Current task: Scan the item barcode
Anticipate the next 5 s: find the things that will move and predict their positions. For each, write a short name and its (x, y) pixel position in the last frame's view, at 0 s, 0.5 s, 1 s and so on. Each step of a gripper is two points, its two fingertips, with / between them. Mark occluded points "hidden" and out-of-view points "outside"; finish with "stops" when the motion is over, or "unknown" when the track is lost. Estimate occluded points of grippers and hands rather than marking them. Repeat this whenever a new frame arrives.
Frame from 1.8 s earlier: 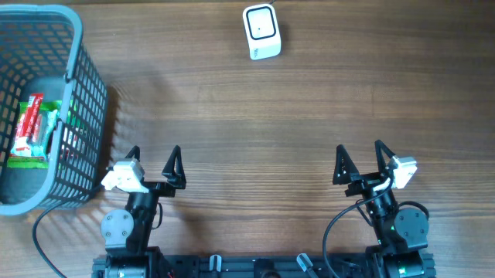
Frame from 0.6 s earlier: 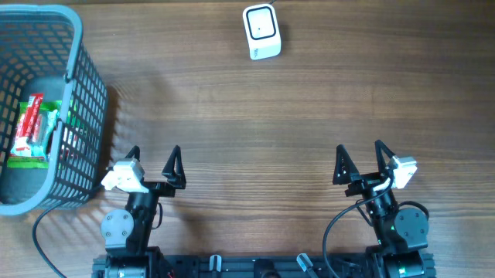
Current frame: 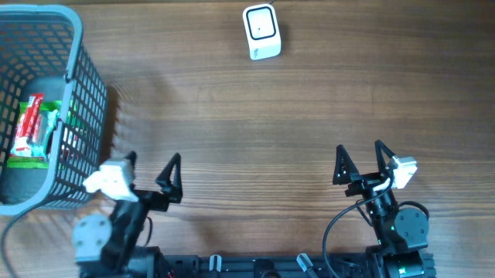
green-lidded jar: (68, 137) (68, 137) (68, 137) (68, 137) (68, 137) (67, 141) (67, 141) (70, 141) (25, 50) (36, 8) (134, 56)
robot's left gripper: (137, 152)/(176, 154) (105, 62)/(155, 60) outside/(8, 64) (10, 126)/(45, 109) (59, 135)/(88, 124) (66, 145)/(93, 135) (63, 143)/(93, 132) (69, 142)/(89, 134) (22, 75)/(48, 68) (21, 20)/(59, 16) (193, 70)/(218, 69)

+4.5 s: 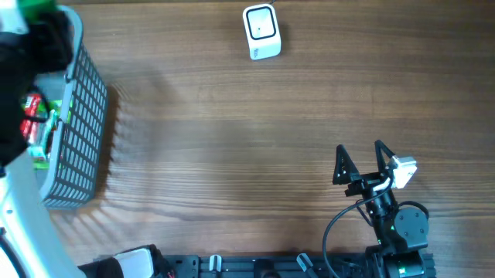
green-lidded jar: (36, 8) (134, 56) (231, 104) (309, 142) stops
robot's left gripper: (21, 20)/(59, 16) (193, 70)/(218, 69) (293, 129)/(313, 132) (303, 139)/(324, 139) (299, 143)/(330, 143) (296, 145)/(333, 144) (229, 73)/(272, 72) outside/(8, 40) outside/(16, 87) (10, 120)/(53, 116) (17, 131)/(56, 125)

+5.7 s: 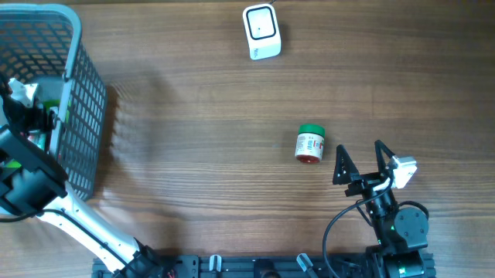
green snack bag: (36, 134) (36, 134) (37, 134) (38, 135) (38, 137) (15, 96) (88, 66) (158, 104) (214, 149) stops
teal wrapped packet: (36, 132) (36, 132) (37, 133) (37, 134) (37, 135) (8, 99) (75, 49) (149, 91) (209, 144) stops
robot's left gripper: (29, 134)/(65, 130) (31, 135)/(67, 131) (37, 135)/(72, 132) (39, 136)/(73, 133) (50, 133)/(60, 132) outside/(10, 82) (45, 37)/(64, 33) (185, 110)/(198, 109) (200, 145)/(228, 140) (203, 144)/(216, 142) (192, 141)/(228, 136)

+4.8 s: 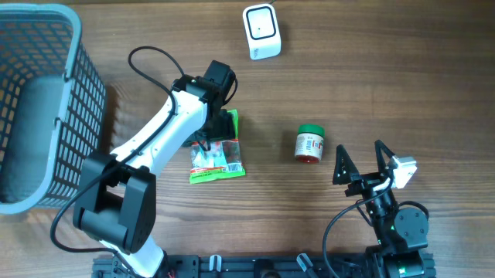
robot's left gripper: (195, 140)/(224, 136) (187, 130)/(226, 126) (174, 119)/(215, 110) (102, 112)/(135, 87) (97, 114)/(130, 87) stops
robot's right gripper: (339, 147)/(374, 142) (339, 147)/(374, 142) (339, 147)/(374, 142) (339, 147)/(374, 142) (339, 147)/(374, 142) (339, 147)/(374, 142) (339, 147)/(374, 142) (339, 147)/(374, 142) (359, 139)/(402, 138) (320, 90)/(360, 99) (307, 100)/(341, 110)

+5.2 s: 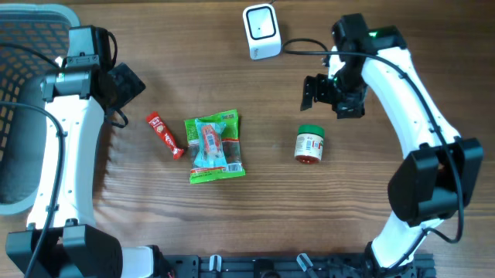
green-lidded jar: (309, 144) (309, 144) (310, 143) (312, 142) (314, 131) (304, 127) (299, 138) stops
robot's right gripper: (302, 109)/(336, 116) (297, 129)/(327, 136) (296, 130)/(320, 135) (301, 135)/(323, 138) (312, 112)/(337, 115) (290, 120)/(315, 119) (285, 119)/(310, 118) (296, 115)/(337, 109) (287, 123)/(318, 121) (282, 140)/(311, 138) (286, 147)/(311, 145)

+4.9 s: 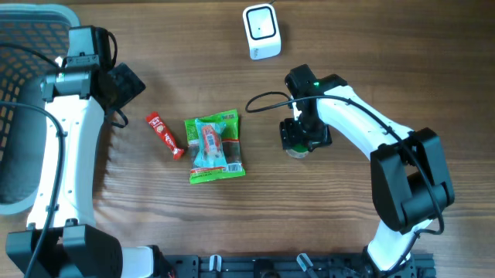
green-lidded jar: (298, 142) (299, 138) (299, 138) (299, 138) (299, 138) (300, 137) hidden (304, 90) (281, 24) (255, 8) hidden
robot's right gripper: (286, 147)/(311, 145) (282, 139)/(316, 135) (283, 143)/(317, 136) (285, 142)/(314, 137) (286, 146)/(314, 141) (288, 143)/(310, 139) (290, 125)/(313, 121) (287, 96)/(313, 91) (259, 31)/(285, 27) (241, 5)/(264, 0) outside

